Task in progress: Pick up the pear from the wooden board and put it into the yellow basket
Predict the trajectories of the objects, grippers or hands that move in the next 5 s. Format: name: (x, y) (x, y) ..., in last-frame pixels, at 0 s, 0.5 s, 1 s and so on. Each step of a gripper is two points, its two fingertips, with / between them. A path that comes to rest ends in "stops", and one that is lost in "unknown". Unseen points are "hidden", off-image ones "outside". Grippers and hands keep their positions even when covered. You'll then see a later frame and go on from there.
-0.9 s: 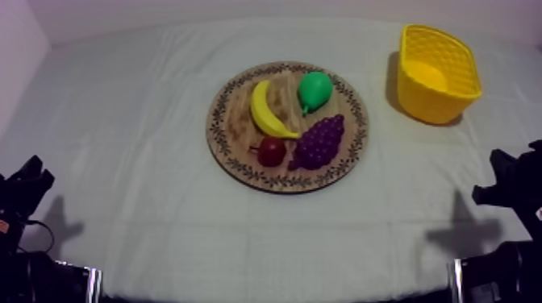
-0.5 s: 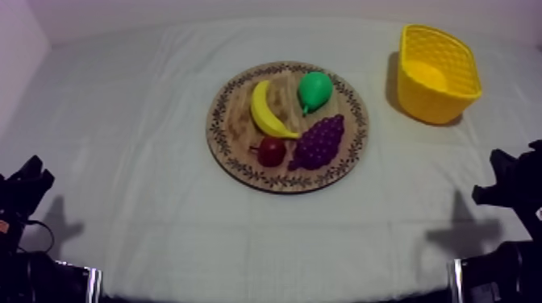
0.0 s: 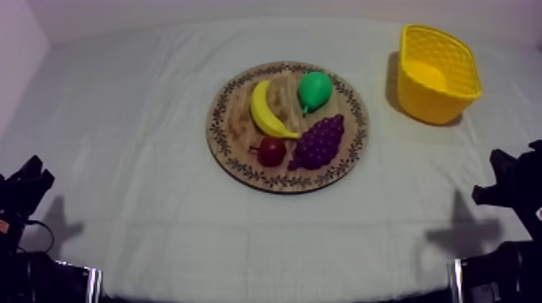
robot's right gripper: (496, 149)/(496, 149) (495, 152)/(498, 151) (511, 93)/(513, 93) (480, 15)/(482, 15) (394, 21)/(396, 21) (344, 65)/(346, 65) (330, 91)/(332, 91) (308, 106)/(352, 88) (308, 102)/(358, 83) (296, 95)/(344, 78) (284, 99)/(329, 85)

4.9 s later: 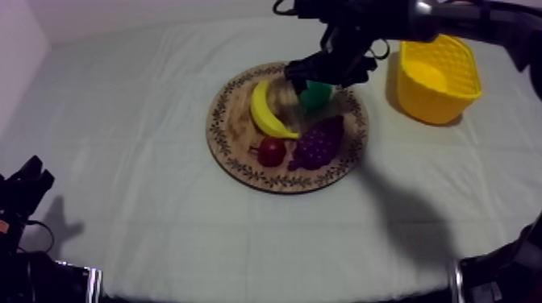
green pear: (315, 92) (315, 92) (314, 93) (334, 74) (400, 54) (439, 49) (434, 64) (423, 72) stops
robot's right gripper: (285, 99)/(331, 84) (281, 105)/(324, 91) (285, 105)/(318, 94) (300, 89)/(335, 77) (365, 45)/(401, 37) (413, 49)/(448, 47) (398, 72)/(431, 70) (388, 80)/(426, 78) (418, 67)/(429, 67) (467, 63)/(475, 63) (493, 115)/(502, 114)

